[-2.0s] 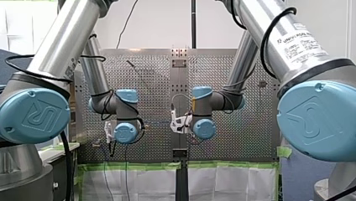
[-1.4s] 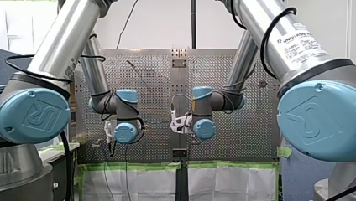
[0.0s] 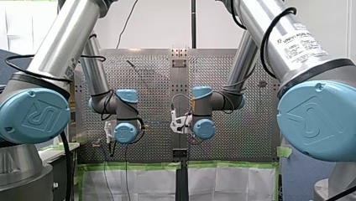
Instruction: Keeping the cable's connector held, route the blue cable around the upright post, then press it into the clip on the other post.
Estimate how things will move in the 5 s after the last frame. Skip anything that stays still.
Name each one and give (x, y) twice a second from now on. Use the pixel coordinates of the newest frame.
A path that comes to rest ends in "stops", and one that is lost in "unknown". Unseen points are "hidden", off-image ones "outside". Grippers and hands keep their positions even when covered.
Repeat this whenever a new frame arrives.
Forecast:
robot's right gripper: (191, 118) (191, 118) (191, 118) (191, 118) (191, 118) (191, 118) (191, 118) (189, 127) (189, 127) (189, 127) (189, 124)

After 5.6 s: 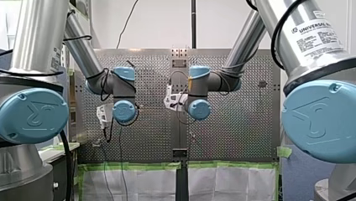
blue cable: (123, 148) (121, 141) (119, 135) (120, 130) (117, 126) (117, 121) (119, 118) (118, 119) (114, 122) (114, 125) (118, 130)
robot's left gripper: (131, 107) (127, 97) (125, 76) (125, 69) (126, 60) (125, 48) (124, 40) (121, 44) (118, 52) (118, 59) (121, 66)
robot's right gripper: (184, 98) (185, 76) (185, 75) (180, 69) (177, 60) (175, 56) (173, 51) (171, 48) (169, 50) (168, 59) (166, 71)

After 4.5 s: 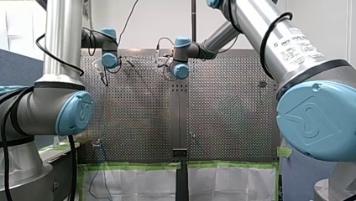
blue cable: (114, 125) (118, 130) (120, 133) (121, 134) (122, 135) (123, 134) (126, 131) (129, 126) (131, 121) (135, 117) (137, 117)
robot's left gripper: (118, 59) (121, 66) (123, 73) (123, 74) (121, 75) stops
robot's right gripper: (168, 59) (166, 71) (164, 81) (164, 87) (164, 95) (167, 105) (171, 125) (175, 143) (179, 157) (187, 173) (197, 183)

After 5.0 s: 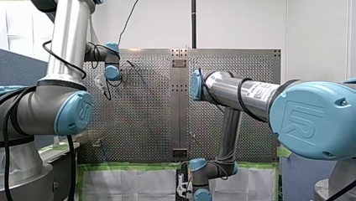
robot's left gripper: (119, 74) (119, 74) (118, 74) (118, 74) (117, 74) (117, 75) (117, 75) (117, 75) (116, 78) (116, 83) (118, 85)
robot's right gripper: (197, 183) (206, 181) (215, 183) (220, 182) (220, 171) (220, 159) (222, 149) (226, 156) (222, 155) (218, 154) (218, 154)

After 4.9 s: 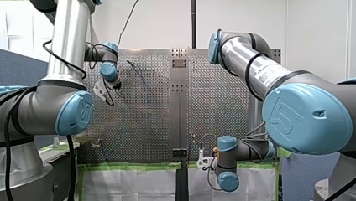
robot's left gripper: (118, 85) (117, 91) (119, 96) (123, 103) (121, 97) (117, 87) (115, 78) (115, 77) (115, 70) (114, 61) (122, 59)
robot's right gripper: (218, 154) (218, 154) (218, 154) (217, 155) (217, 155) (216, 155) (216, 154) (215, 154) (215, 154) (211, 153) (210, 152)

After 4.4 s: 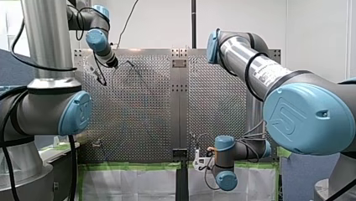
robot's left gripper: (115, 63) (120, 58) (128, 52) (125, 51) (127, 51) (126, 55) (125, 55) (123, 54) (119, 53) (119, 53) (122, 52)

